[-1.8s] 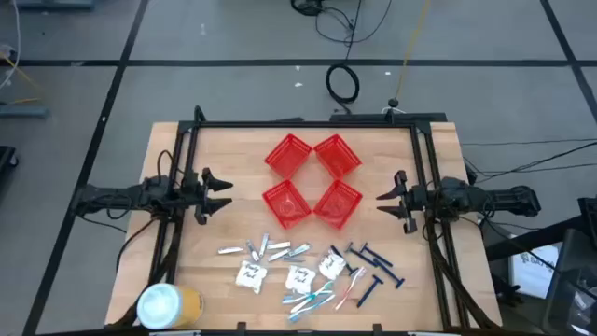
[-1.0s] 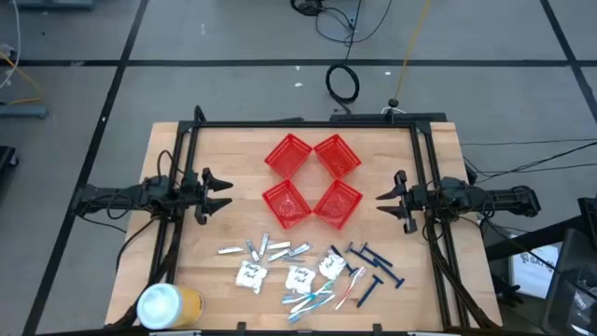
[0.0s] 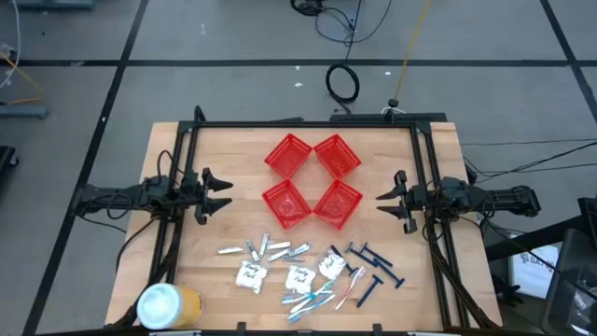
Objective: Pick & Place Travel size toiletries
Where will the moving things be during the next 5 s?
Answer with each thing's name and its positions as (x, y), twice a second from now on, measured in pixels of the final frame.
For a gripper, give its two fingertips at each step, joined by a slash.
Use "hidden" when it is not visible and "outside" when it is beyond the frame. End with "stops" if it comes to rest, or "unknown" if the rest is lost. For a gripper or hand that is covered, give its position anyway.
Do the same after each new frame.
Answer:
robot's right gripper: (376, 209)/(374, 202) (376, 209)/(374, 202) (376, 209)/(374, 202) (376, 209)/(374, 202) (376, 209)/(374, 202) (376, 208)/(375, 201) (380, 204)/(377, 198) (381, 217)/(376, 208) (375, 277)/(375, 262) (390, 287)/(395, 275) (388, 280)/(393, 270)

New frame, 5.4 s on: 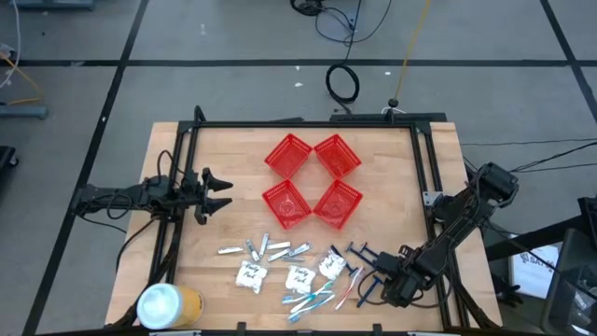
dark blue razor: hidden hidden hidden hidden hidden hidden hidden hidden (333, 205) (331, 170) (338, 149)
robot's right gripper: (388, 283)/(392, 274) (389, 280)/(391, 275) (391, 280)/(392, 278) (395, 282)/(395, 280) (393, 281)/(394, 279) (384, 273)/(384, 271) (366, 263)/(366, 261) (344, 241)/(344, 238) (333, 203)/(333, 201) (331, 167)/(332, 165) (338, 153)/(339, 151)

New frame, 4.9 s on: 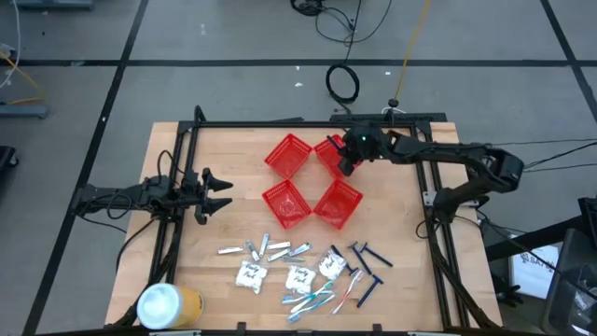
dark blue razor: (338, 148) (339, 153) (340, 161) stops
robot's right gripper: (337, 152)/(339, 150) (338, 154)/(339, 152) (337, 156)/(341, 150) (348, 178)/(352, 171) (381, 230)/(384, 222) (383, 257)/(386, 248) (383, 265)/(385, 256) (385, 262)/(388, 254) stops

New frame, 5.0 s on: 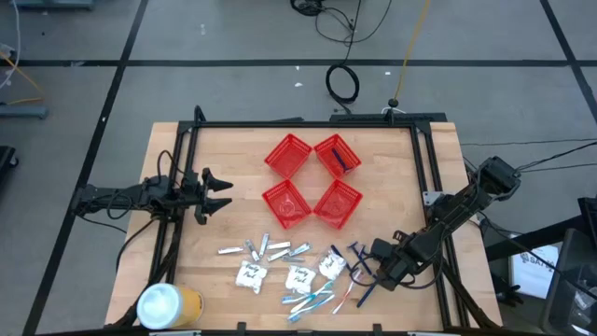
dark blue razor: (376, 258) (375, 254) (374, 251) (364, 248) (350, 244) (337, 229) (330, 201) (329, 167) (334, 143) (339, 147) (339, 153)
robot's right gripper: (388, 260)/(389, 258) (384, 260)/(384, 258) (381, 258)/(382, 257) (372, 254)/(373, 253) (354, 249)/(355, 247) (340, 233)/(340, 231) (328, 204)/(329, 202) (328, 168)/(329, 167) (337, 142)/(338, 141) (342, 153)/(343, 152) (347, 159)/(348, 158)

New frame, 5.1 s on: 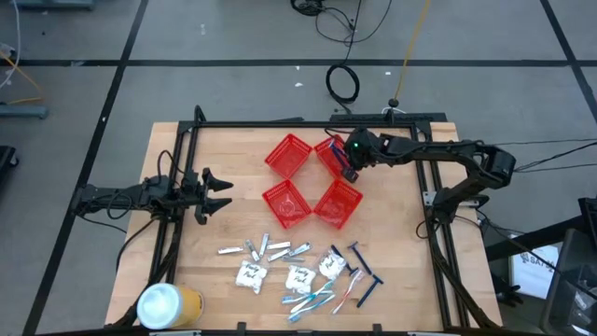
dark blue razor: (369, 291) (369, 291) (369, 291) (369, 291) (369, 291) (368, 288) (366, 283) (365, 280) (368, 282) (378, 291) (379, 291)
robot's right gripper: (347, 160)/(348, 158) (345, 161)/(349, 156) (345, 186)/(347, 179) (364, 256)/(361, 247) (374, 292)/(370, 285) (374, 291)/(370, 285) (368, 269)/(366, 264) (372, 278)/(369, 273) (376, 283)/(373, 278) (382, 288)/(378, 283) (383, 289)/(380, 284)

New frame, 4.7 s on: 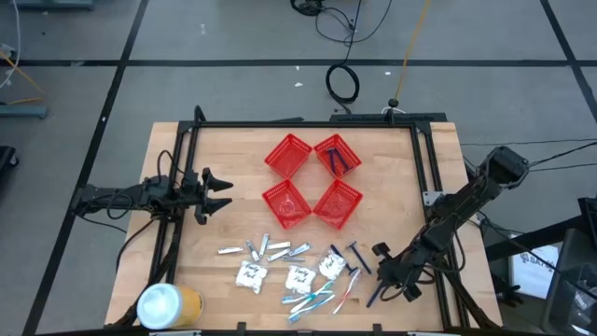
dark blue razor: (378, 291) (379, 291) (378, 287) (371, 277) (368, 273) (367, 271) (366, 267) (368, 274) stops
robot's right gripper: (382, 288)/(378, 283) (385, 291)/(382, 286) (387, 279)/(384, 274) (379, 263)/(377, 258) (379, 261)/(377, 256) (380, 264)/(376, 255) (373, 267)/(368, 258) (375, 274)/(370, 265) (377, 279)/(371, 271) (377, 274)/(371, 265) (376, 272)/(372, 265)

